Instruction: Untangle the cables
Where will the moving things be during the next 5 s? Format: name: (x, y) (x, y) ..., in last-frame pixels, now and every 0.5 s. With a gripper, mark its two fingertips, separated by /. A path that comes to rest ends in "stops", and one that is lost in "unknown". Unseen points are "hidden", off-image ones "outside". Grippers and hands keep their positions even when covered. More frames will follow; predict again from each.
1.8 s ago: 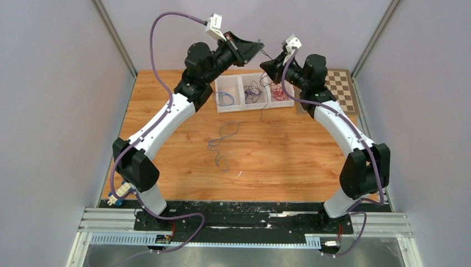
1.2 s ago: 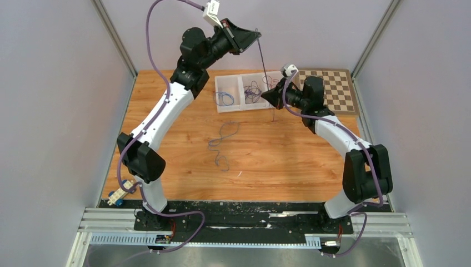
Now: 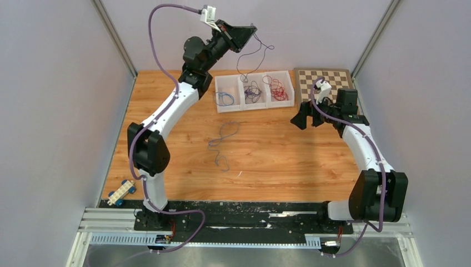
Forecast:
dark purple cable: (254, 56) (257, 65) (254, 72) (253, 81) (256, 86) stops
robot's left gripper: (255, 27)/(255, 27) (260, 40)/(260, 40) (252, 41)/(252, 41) (248, 68)/(248, 68) (257, 70)/(257, 70) (250, 75)/(250, 75) (249, 82)/(254, 82) (241, 63)/(254, 62) (203, 75)/(216, 72) (177, 79)/(190, 74) (180, 81)/(192, 76)
robot's right gripper: (290, 121)/(305, 114) (299, 115)/(316, 109) (303, 116)/(320, 112) (303, 117)/(319, 113) (302, 117)/(318, 114) (302, 117)/(319, 114) (302, 118)/(319, 114) (300, 118)/(315, 114) (255, 91)/(266, 83) (231, 94)/(239, 86) (242, 90)/(243, 90)

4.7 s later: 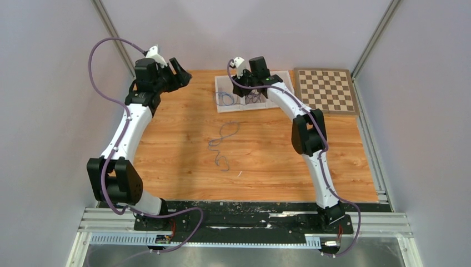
robot's left gripper: (178, 80)/(190, 75) (181, 81)/(193, 76) (182, 81)/(193, 76) (183, 81)/(194, 77) (182, 83)/(195, 78) (180, 84)/(193, 80) (212, 132)/(218, 147) (214, 141)/(218, 158) (207, 138)/(214, 156) (216, 145)/(219, 165) (215, 134)/(218, 152)
robot's right gripper: (234, 92)/(238, 88) (254, 81)/(254, 81) (258, 77)/(258, 77) (248, 89)/(249, 89) (245, 90)/(249, 87) (244, 85)/(256, 74) (254, 106)/(265, 92) (259, 117)/(270, 104) (245, 119)/(251, 112) (227, 123)/(230, 121) (228, 132)/(229, 132)

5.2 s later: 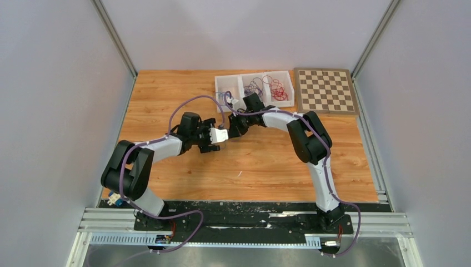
blue cable: (224, 136) (224, 135) (225, 136) (225, 137) (228, 137) (240, 136) (230, 103) (224, 86) (226, 94) stops
robot's left gripper: (213, 128)/(216, 146) (216, 133)/(216, 148) (194, 115)/(204, 130) (170, 112)/(186, 118) (169, 109)/(185, 116) (169, 108)/(185, 115) stops
robot's right gripper: (227, 138)/(228, 137) (230, 146)/(232, 144) (222, 129)/(232, 118) (204, 142)/(216, 127) (218, 138)/(222, 133) (232, 133)/(232, 133) (223, 75)/(224, 75) (222, 82)/(222, 82) (222, 91)/(228, 86) (218, 93)/(223, 88) (212, 100)/(220, 92)

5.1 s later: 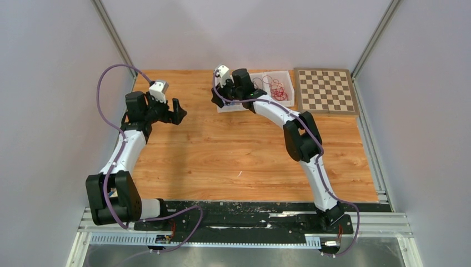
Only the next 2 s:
robot's left gripper: (169, 107)/(186, 112) (169, 107)/(185, 112) (169, 107)/(185, 112) (169, 107)/(185, 112) (168, 97)/(184, 99)
robot's right gripper: (214, 100)/(221, 92) (219, 106)/(225, 100) (222, 104)/(222, 104) (231, 100)/(231, 100) (228, 95)/(239, 85)

